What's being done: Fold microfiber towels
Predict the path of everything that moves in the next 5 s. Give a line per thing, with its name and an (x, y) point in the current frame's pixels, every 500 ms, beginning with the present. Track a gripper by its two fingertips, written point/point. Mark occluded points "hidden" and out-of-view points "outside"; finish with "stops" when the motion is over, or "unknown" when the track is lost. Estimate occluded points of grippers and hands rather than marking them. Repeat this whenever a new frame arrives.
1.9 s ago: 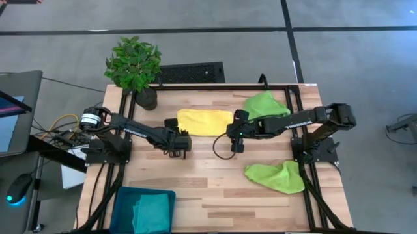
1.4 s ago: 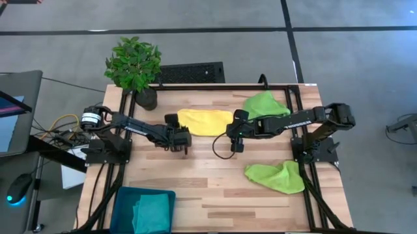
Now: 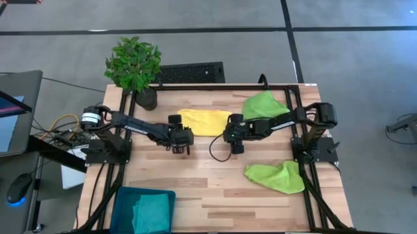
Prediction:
yellow towel: (205, 123) (201, 122) (194, 122) (190, 122) (186, 122) (182, 122) stops
robot's left gripper: (182, 129)/(183, 134) (179, 136)/(180, 142) (173, 146)/(176, 151) (169, 144)/(173, 149) (163, 142)/(167, 146) (162, 142)/(166, 146) (162, 142)/(166, 146) (160, 141)/(164, 146) (162, 136)/(166, 140) (178, 136)/(179, 141) (179, 132)/(180, 137)
robot's right gripper: (229, 137)/(229, 128) (225, 128)/(225, 127) (210, 120)/(210, 120) (194, 117)/(194, 117) (182, 117)/(182, 117) (176, 118)/(176, 117) (177, 120)/(174, 114) (172, 118)/(169, 109) (194, 128)/(190, 118) (215, 141)/(210, 131) (224, 143)/(218, 133)

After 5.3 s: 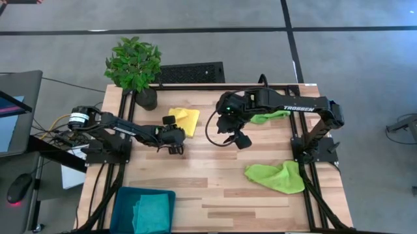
yellow towel: (182, 122) (182, 122) (181, 124) (174, 146) (168, 171) (162, 192) (156, 201) (154, 210) stops
robot's left gripper: (180, 129)/(181, 135) (180, 130)/(181, 134) (180, 137)/(180, 137) (174, 157)/(174, 157) (166, 178)/(166, 178) (154, 199)/(154, 199) (150, 214)/(150, 214) (152, 225)/(152, 225) (153, 222)/(153, 224) (146, 223)/(147, 230) (166, 187)/(167, 194)
robot's right gripper: (225, 143)/(219, 133) (225, 143)/(220, 133) (223, 143)/(218, 133) (220, 144)/(215, 133) (217, 153)/(211, 142) (213, 154)/(207, 143) (212, 152)/(206, 141) (212, 151)/(206, 140) (211, 151)/(205, 140) (212, 150)/(206, 139) (222, 131)/(219, 121)

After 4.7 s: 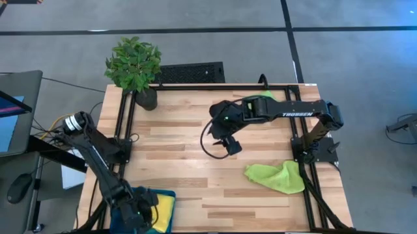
robot's left gripper: (151, 215)/(153, 221) (172, 169)/(174, 175) (197, 145)/(198, 152) (220, 152)/(220, 158) (228, 152)/(227, 158) (226, 152)/(226, 158) (226, 153)/(226, 159) stops
robot's right gripper: (214, 144)/(209, 133) (231, 125)/(230, 114) (251, 125)/(253, 114) (263, 140)/(264, 129) (272, 159)/(277, 150) (279, 168)/(286, 161) (278, 175)/(284, 168) (280, 173)/(283, 170) (274, 163)/(274, 163) (272, 168)/(273, 166) (278, 171)/(281, 166)

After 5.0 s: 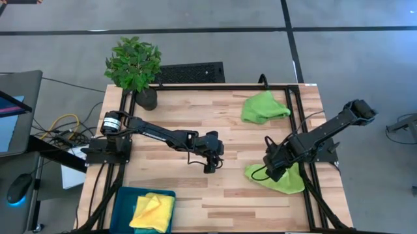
lime green towel: (277, 177) (277, 177) (277, 177) (277, 177) (268, 175) (257, 163) (251, 154) (250, 152) stops
robot's left gripper: (224, 154)/(223, 160) (223, 154)/(223, 160) (223, 154)/(223, 160) (223, 154)/(223, 160) (222, 154)/(222, 160) (227, 153)/(228, 159) (231, 148)/(232, 154) (229, 155)/(231, 159) (232, 156)/(234, 159) (235, 155)/(236, 159) (235, 154)/(235, 154)
robot's right gripper: (278, 170)/(282, 166) (279, 171)/(284, 167) (281, 177)/(285, 172) (285, 176)/(286, 175) (275, 170)/(275, 170) (264, 149)/(264, 149) (259, 142)/(259, 141) stops

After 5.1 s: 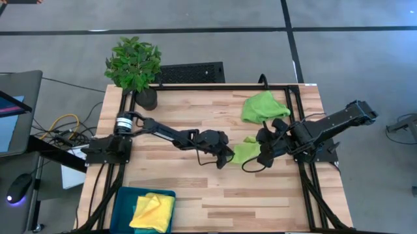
lime green towel: (250, 150) (237, 133) (228, 114) (225, 121) (220, 141) (218, 151) stops
robot's left gripper: (235, 153)/(235, 153) (220, 129)/(220, 129) (209, 102)/(209, 102) (201, 118)/(201, 118) (197, 149)/(197, 149) (195, 166)/(195, 166) (195, 166)/(196, 170) stops
robot's right gripper: (260, 142)/(260, 142) (257, 130)/(257, 129) (242, 102)/(242, 102) (243, 120)/(243, 120) (242, 153)/(242, 152) (238, 170)/(238, 170) (239, 173)/(238, 167) (231, 164)/(230, 155) (225, 156)/(224, 150) (229, 158)/(227, 153) (235, 161)/(235, 160)

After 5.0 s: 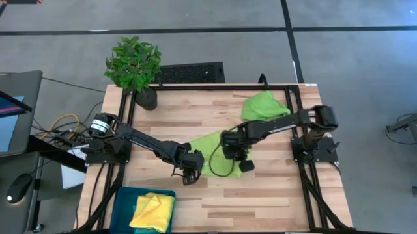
robot's left gripper: (193, 165)/(194, 171) (194, 165)/(195, 171) (194, 165)/(195, 171) (194, 165)/(195, 171) (205, 155)/(206, 160) (212, 154)/(213, 160) (212, 155)/(212, 160) (213, 156)/(213, 159) (212, 158)/(212, 160) (212, 156)/(212, 162) (207, 156)/(207, 162)
robot's right gripper: (235, 161)/(235, 160) (252, 180)/(252, 180) (254, 183)/(254, 181) (253, 185)/(252, 178) (248, 181)/(247, 173) (247, 179)/(245, 172) stops

